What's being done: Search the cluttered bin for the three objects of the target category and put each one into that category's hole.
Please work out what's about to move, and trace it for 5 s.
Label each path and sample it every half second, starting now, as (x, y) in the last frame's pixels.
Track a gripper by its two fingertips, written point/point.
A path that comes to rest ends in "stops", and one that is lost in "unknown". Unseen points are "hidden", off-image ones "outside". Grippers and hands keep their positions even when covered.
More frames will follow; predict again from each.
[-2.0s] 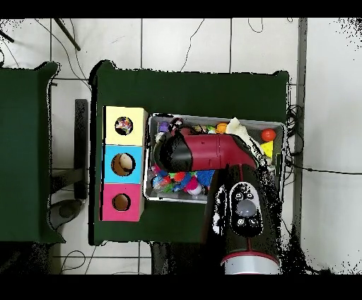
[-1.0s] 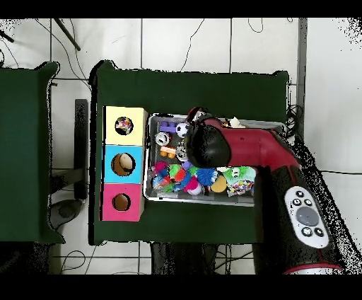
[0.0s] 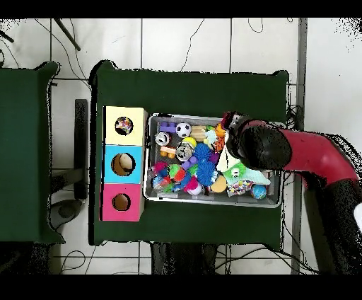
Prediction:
cream knitted cloth: (239, 147) (239, 147) (239, 147) (238, 147) (236, 150) (236, 151) (238, 152) (238, 156) (238, 159) stops
gripper: (230, 115)/(241, 119) (258, 117)/(270, 121) (260, 138)/(271, 140) (233, 155)/(244, 155) (219, 166)/(229, 165) (217, 167)/(227, 166) (222, 169)/(233, 168) (225, 173)/(235, 172) (226, 181)/(237, 180) (226, 186)/(237, 186) (226, 190)/(237, 190)

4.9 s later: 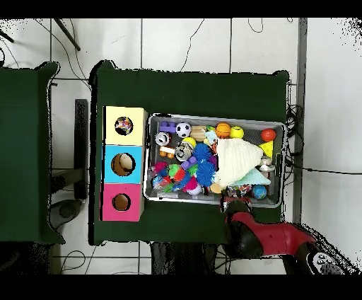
multicoloured polka-dot cloth: (239, 188) (238, 189) (238, 189) (238, 188) (238, 185) (238, 184) (238, 182) (238, 181) (237, 178) (227, 175) (218, 170)
gripper: (226, 190)/(237, 189) (224, 193)/(234, 192) (226, 192)/(234, 192) (233, 190)/(233, 190) (228, 182)/(228, 182) (228, 177)/(228, 177) (233, 176)/(233, 176) (235, 176)/(235, 176) (236, 171)/(236, 171) (235, 160)/(235, 160) (230, 154)/(230, 154)

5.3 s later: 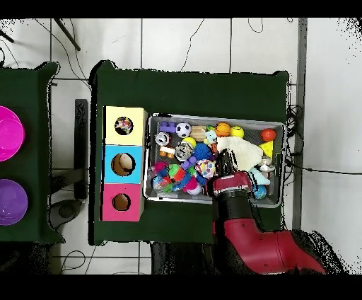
multicoloured polka-dot cloth: (216, 165) (218, 152) (220, 148) (230, 143) (211, 126) (184, 110) (152, 111) (144, 111) (156, 115) (159, 118) (153, 119)
gripper: (225, 153)/(225, 153) (221, 151)/(221, 151) (223, 147)/(223, 147) (232, 134)/(232, 134) (218, 115)/(218, 115) (182, 99)/(182, 99) (142, 98)/(142, 98) (138, 101)/(138, 101) (154, 106)/(154, 106) (160, 108)/(160, 108) (151, 110)/(151, 110)

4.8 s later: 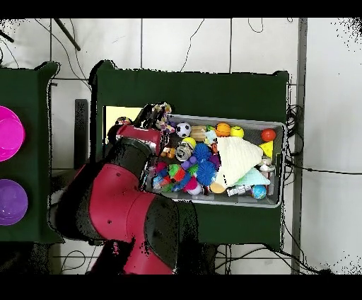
multicoloured polka-dot cloth: (158, 119) (147, 119) (140, 118) (140, 118) (140, 117) (134, 117) (132, 117) (129, 118) (126, 121) (128, 122) (134, 121)
gripper: (155, 109)/(155, 109) (142, 110)/(142, 110) (133, 109)/(133, 109) (134, 109)/(134, 109) (131, 107)/(131, 107) (124, 108)/(124, 108) (121, 107)/(121, 107) (117, 108)/(117, 108) (115, 114)/(115, 114) (116, 117)/(116, 117) (124, 116)/(124, 116)

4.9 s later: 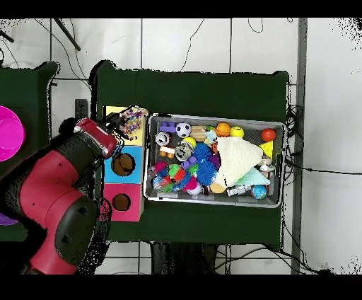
multicoloured polka-dot cloth: (133, 121) (139, 120) (141, 118) (140, 117) (140, 116) (141, 112) stops
gripper: (122, 116)/(122, 116) (131, 113)/(131, 113) (133, 111)/(133, 111) (129, 108)/(129, 108) (129, 105)/(129, 105) (129, 94)/(129, 94) (133, 95)/(133, 95) (132, 95)/(132, 95) (130, 94)/(130, 94) (131, 98)/(131, 98) (143, 107)/(143, 107)

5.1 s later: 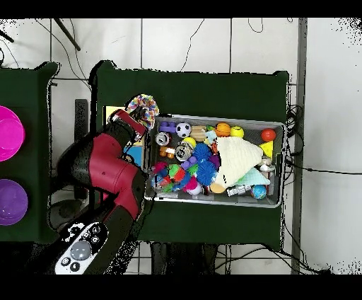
multicoloured polka-dot cloth: (142, 112) (142, 113) (138, 114) (136, 114) (133, 115) (134, 113) (137, 110) (141, 106) (139, 105) (131, 113) (127, 118)
gripper: (145, 109)/(145, 109) (146, 117)/(146, 117) (136, 120)/(136, 120) (134, 120)/(134, 120) (127, 121)/(127, 121) (132, 120)/(132, 120) (137, 117)/(137, 117) (139, 112)/(139, 112) (138, 110)/(138, 110) (126, 122)/(126, 122) (121, 136)/(121, 136)

